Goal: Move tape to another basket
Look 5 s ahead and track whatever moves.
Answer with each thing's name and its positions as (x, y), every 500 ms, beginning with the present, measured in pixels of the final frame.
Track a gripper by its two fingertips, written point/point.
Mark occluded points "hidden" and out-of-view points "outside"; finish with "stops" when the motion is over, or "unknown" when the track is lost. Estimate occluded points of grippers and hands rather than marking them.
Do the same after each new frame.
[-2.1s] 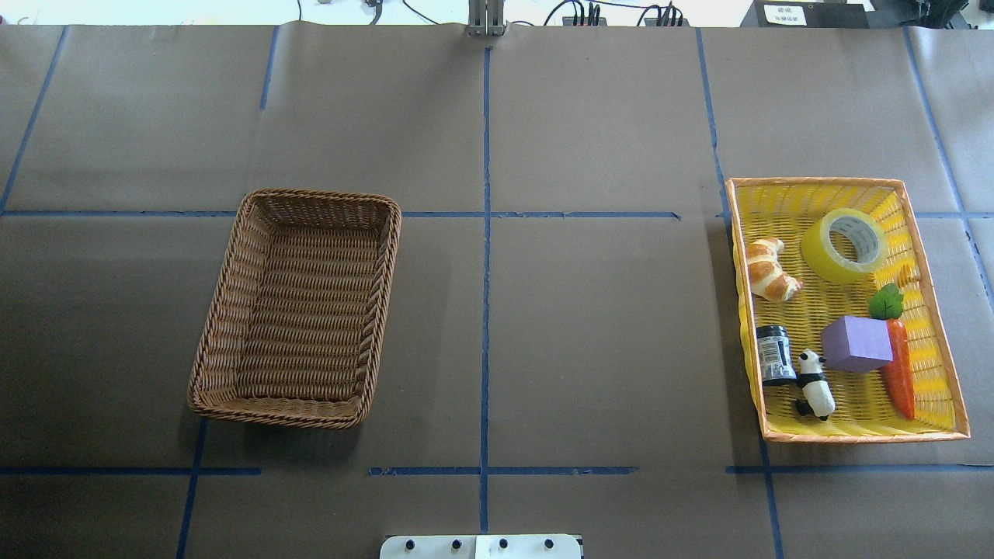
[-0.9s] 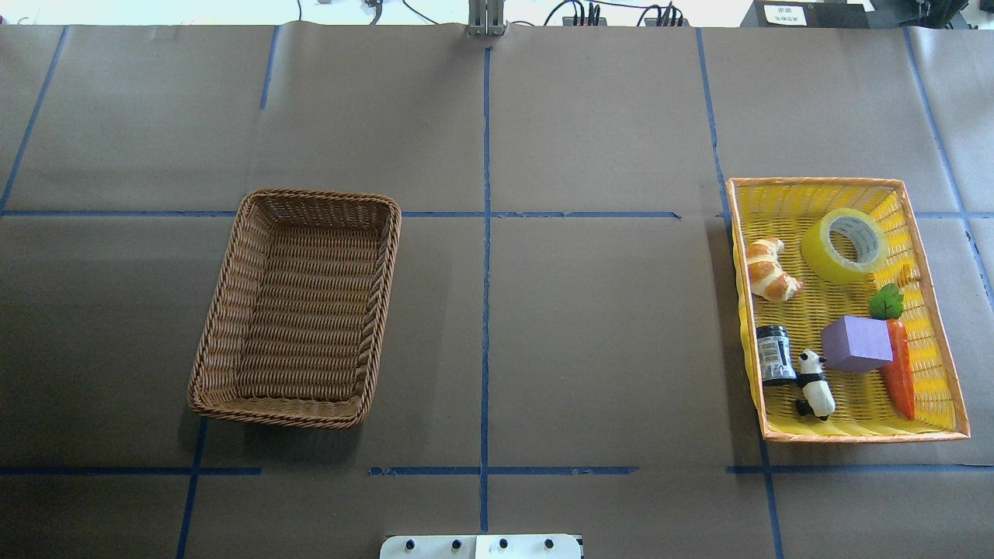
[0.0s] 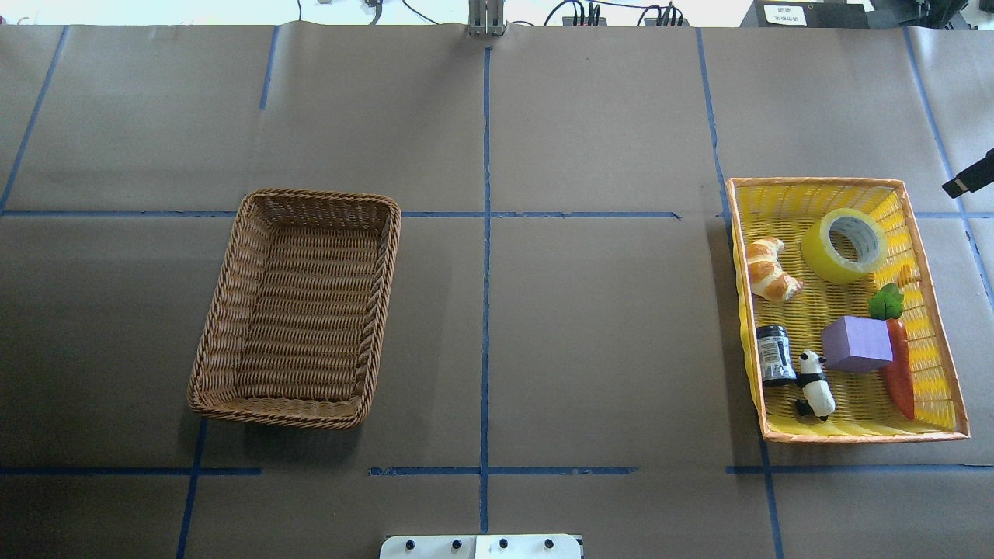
yellow tape roll: (843, 245) (843, 245) (843, 245) (843, 245) (843, 245) (843, 245) (847, 242) (857, 230) (830, 203) (777, 183) (727, 185)
robot's right gripper: (949, 192)/outside (911, 207)/(952, 178) (880, 225)/(919, 199) (868, 239)/(904, 212) (854, 245)/(890, 219) (848, 251)/(881, 227) (855, 246)/(866, 238) (871, 230)/(879, 226) (850, 197)/(859, 196) (790, 187)/(799, 188) (732, 195)/(740, 198)

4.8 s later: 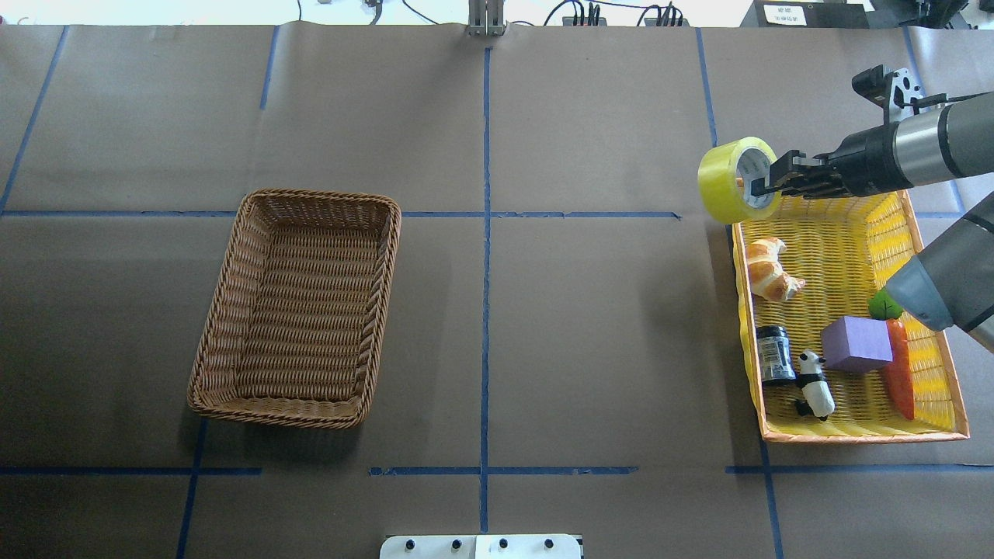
yellow tape roll: (739, 180) (704, 195) (680, 220) (661, 261) (633, 307) (603, 335) (582, 348) (556, 365) (530, 377) (516, 380) (506, 382)
robot's left gripper: outside (44, 189)/(85, 181) (189, 219)/(224, 196) (336, 266)/(369, 223) (394, 286)/(418, 231) (440, 334)/(440, 265) (474, 359)/(466, 285) (493, 365)/(487, 290) (497, 366)/(491, 291) (505, 374)/(500, 298) (518, 374)/(514, 298)
robot's right gripper: (750, 191)/(758, 194) (710, 205)/(716, 208) (684, 228)/(689, 230) (661, 266)/(663, 268) (620, 311)/(620, 314) (578, 347)/(576, 350) (561, 353)/(560, 356) (535, 369)/(534, 372) (510, 382)/(510, 384) (500, 386)/(501, 389) (497, 387)/(498, 390)

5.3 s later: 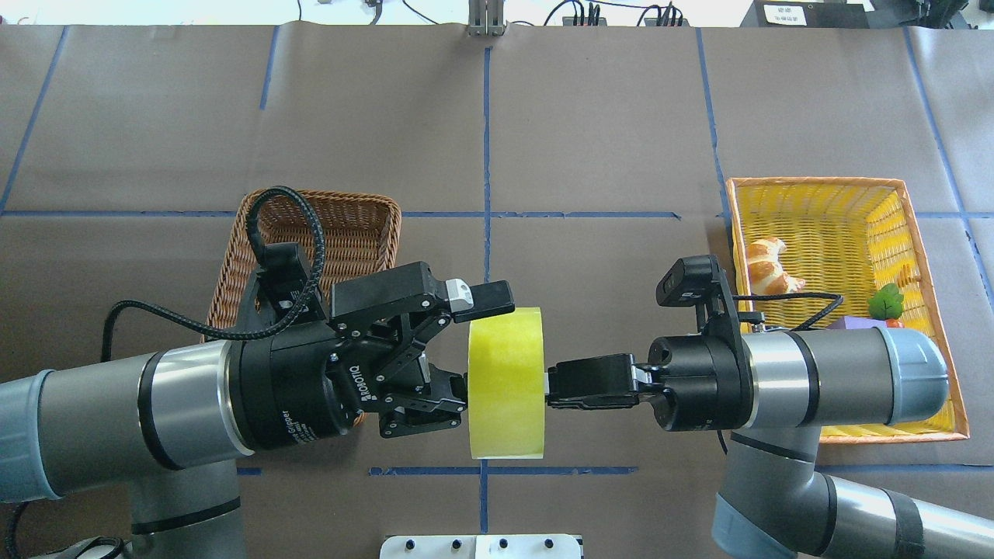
yellow tape roll: (506, 382) (507, 384) (513, 393) (519, 406) (517, 407) (503, 394) (472, 361) (425, 333) (372, 307) (330, 297) (314, 298)
robot's left gripper: (519, 372)/(515, 297) (530, 368)/(527, 304) (548, 367)/(548, 348) (549, 368)/(549, 352) (548, 367)/(547, 350) (536, 355)/(535, 338) (500, 322)/(499, 306) (484, 320)/(489, 311) (417, 296)/(429, 291) (344, 284)/(357, 283) (321, 293)/(344, 293)
robot's right gripper: (497, 387)/(497, 390) (497, 388)/(497, 391) (494, 387)/(495, 390) (500, 377)/(501, 389) (510, 374)/(510, 388) (551, 356)/(549, 370) (583, 269)/(602, 293) (654, 187)/(695, 216) (729, 185)/(780, 194) (843, 197)/(896, 189) (890, 204)/(942, 192)

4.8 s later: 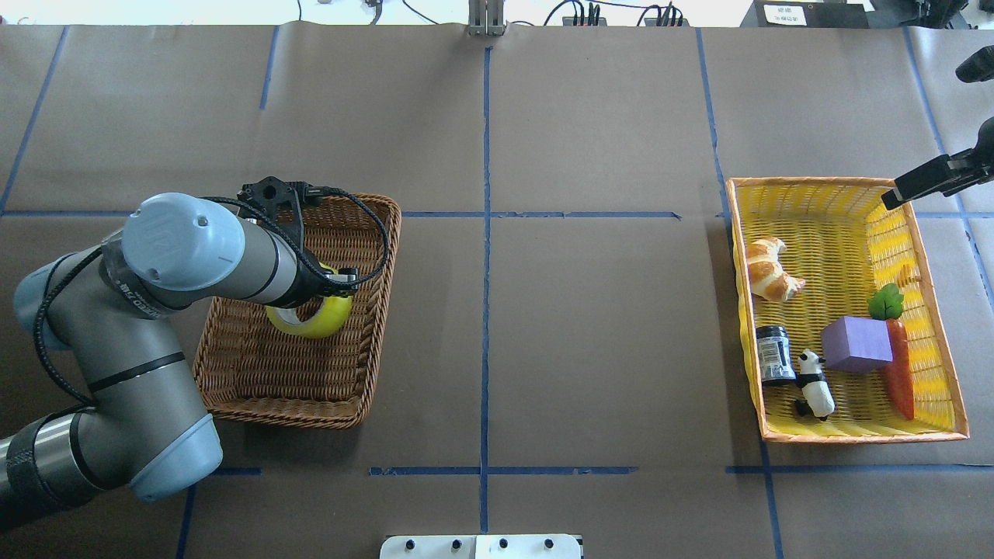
robot's left gripper: (327, 291)/(342, 290) (294, 290)/(350, 295) (181, 242)/(238, 260) outside/(11, 208) outside outside outside outside stops
robot's right gripper: (884, 203)/(936, 191) (905, 207)/(957, 194) outside outside outside stops

